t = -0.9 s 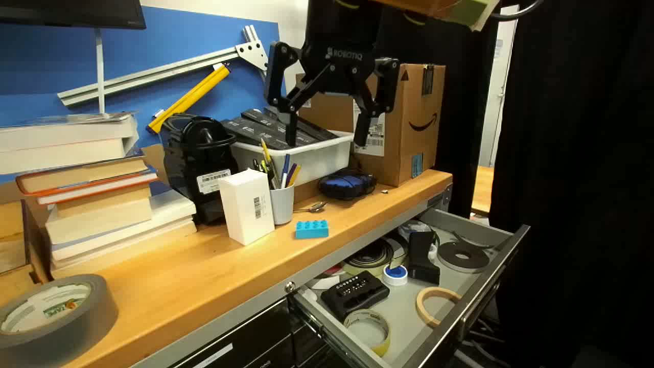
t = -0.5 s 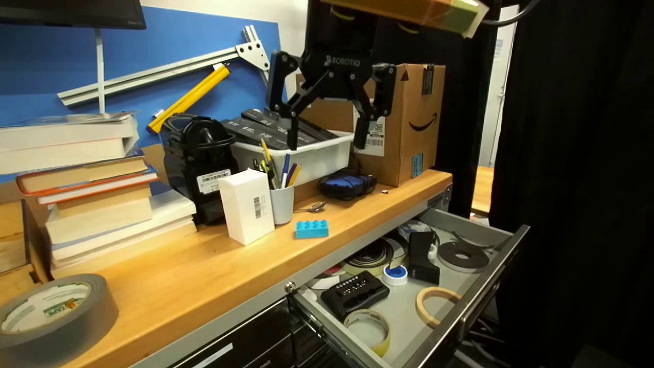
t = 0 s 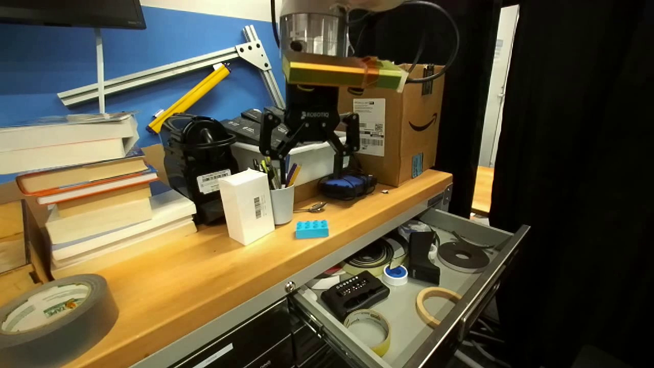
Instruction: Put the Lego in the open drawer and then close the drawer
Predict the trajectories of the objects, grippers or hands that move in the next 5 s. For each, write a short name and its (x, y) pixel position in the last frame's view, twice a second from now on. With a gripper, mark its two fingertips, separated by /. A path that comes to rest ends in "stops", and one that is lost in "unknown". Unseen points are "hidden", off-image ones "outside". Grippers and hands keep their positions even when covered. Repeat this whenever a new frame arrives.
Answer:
blue Lego brick: (312, 229) (312, 229) (312, 229) (308, 229) (321, 231) (355, 251) (394, 277) (399, 307) (399, 307) (371, 289) (344, 272)
gray drawer with black front: (414, 291) (414, 291) (414, 291) (414, 291) (414, 291) (414, 291) (414, 291) (414, 291) (414, 291) (384, 282) (353, 273)
black Robotiq gripper: (283, 184)/(337, 178) (285, 216)/(333, 207) (290, 228)/(336, 220) (290, 233)/(327, 228) (303, 235)/(338, 230) (336, 255)/(372, 249) (375, 282)/(413, 275) (415, 287)/(461, 279) (477, 315)/(525, 307) (425, 305)/(472, 301) (373, 295)/(420, 295)

